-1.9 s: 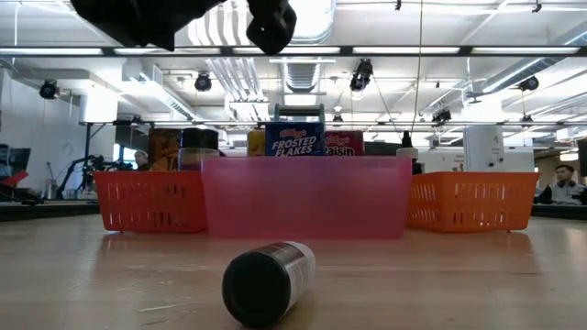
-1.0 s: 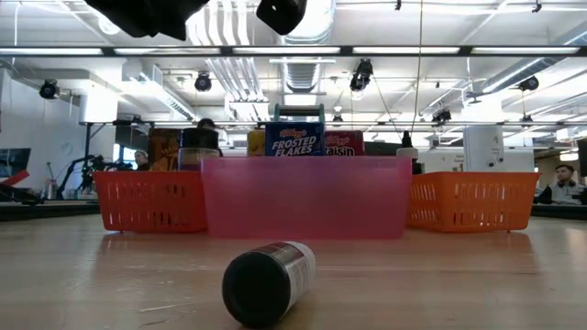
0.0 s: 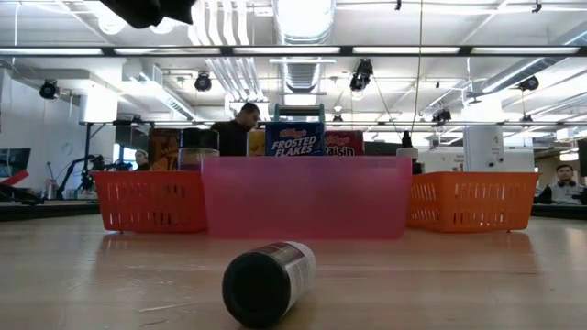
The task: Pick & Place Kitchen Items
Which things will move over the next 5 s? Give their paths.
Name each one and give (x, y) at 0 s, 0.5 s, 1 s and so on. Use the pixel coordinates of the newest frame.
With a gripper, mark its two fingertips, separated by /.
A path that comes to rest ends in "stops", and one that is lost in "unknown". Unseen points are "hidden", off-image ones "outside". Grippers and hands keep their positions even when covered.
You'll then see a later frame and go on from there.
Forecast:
red patterned spice tin: hidden hidden hidden hidden hidden (172, 46) (157, 98) (157, 129) (158, 160) (160, 173) (163, 182)
robot's left gripper: outside outside outside outside outside (181, 43)/(171, 14) (169, 89)/(153, 70) (175, 101)/(158, 87) (170, 139)/(150, 133) (179, 163)/(159, 162) (178, 161)/(154, 159)
robot's right gripper: outside outside outside outside outside outside outside (495, 32)/(498, 40) (497, 49)/(500, 57) stops

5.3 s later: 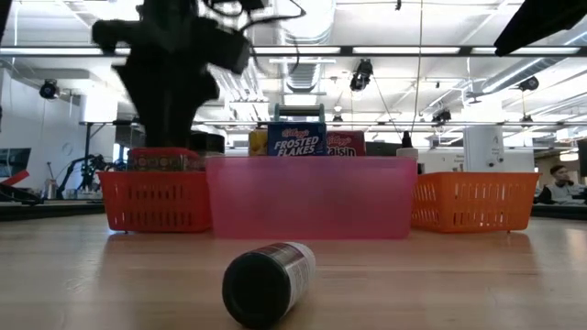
small dark bottle with white cap: (269, 283) (269, 283) (269, 283) (269, 283) (269, 283) (269, 283) (269, 283) (269, 283) (268, 282) (273, 262) (305, 171)
robot's left gripper: (180, 132)/(159, 126) (206, 47)/(200, 36) outside outside outside outside (245, 98)/(348, 31) (206, 149)/(311, 93) (187, 257)/(288, 224) (199, 256)/(263, 242) (239, 236)/(269, 232)
robot's right gripper: (497, 48)/(497, 55) (496, 44)/(495, 53) outside outside outside outside outside outside outside outside outside

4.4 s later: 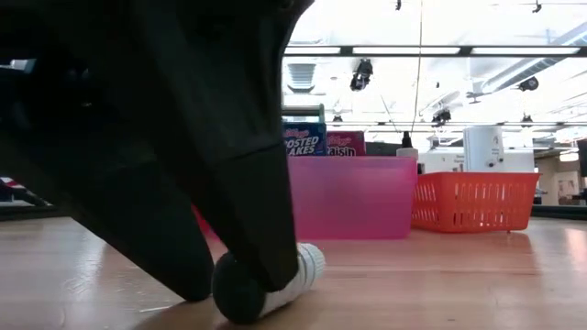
small dark bottle with white cap: (267, 280) (299, 190) (330, 99) (352, 47) (366, 21) (369, 2) (351, 2) stops
robot's left gripper: (195, 257)/(269, 239) (228, 245)/(261, 240) (301, 116)/(326, 102) (347, 27)/(363, 18) (404, 41)/(417, 31) (355, 14)/outside (340, 8)/outside (339, 9)/outside (338, 9)/outside (338, 10)/outside (341, 3)/outside
robot's right gripper: outside outside outside (478, 11)/(472, 15) outside outside outside outside outside outside/(357, 6) outside/(353, 2)

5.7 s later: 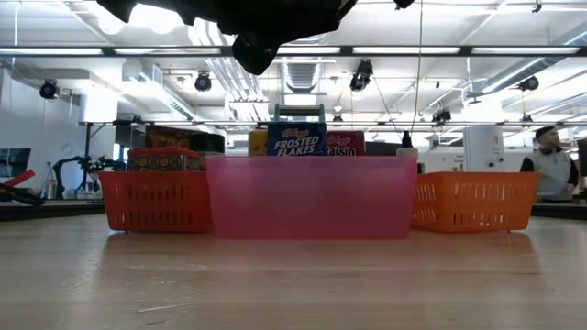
small dark bottle with white cap: (351, 0) (356, 3) (413, 40) (450, 94) (454, 143) (457, 179) (460, 193) (465, 199) (470, 205) (470, 208) (470, 211)
robot's left gripper: (341, 1)/outside (341, 3)/outside (313, 37)/(320, 9) (303, 53)/(312, 31) (303, 54)/(311, 32) (301, 57)/(310, 35) stops
robot's right gripper: outside outside (429, 40)/(426, 45) (439, 93)/(439, 94) (459, 147)/(460, 148) (454, 174)/(454, 175) (458, 186)/(458, 187) (469, 194)/(470, 195) (468, 195)/(469, 195) (464, 189)/(464, 191) (428, 70)/(424, 81)

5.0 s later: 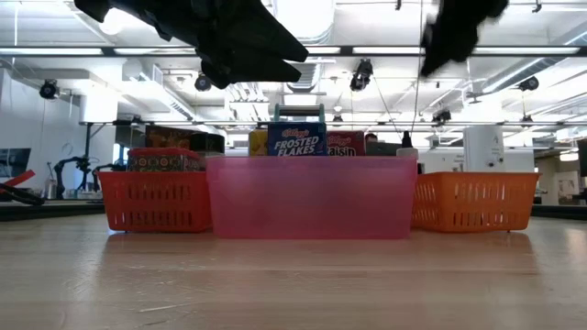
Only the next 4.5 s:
robot's right gripper: (428, 70)/(424, 81) outside outside outside outside outside outside outside outside (570, 122)/(545, 123)

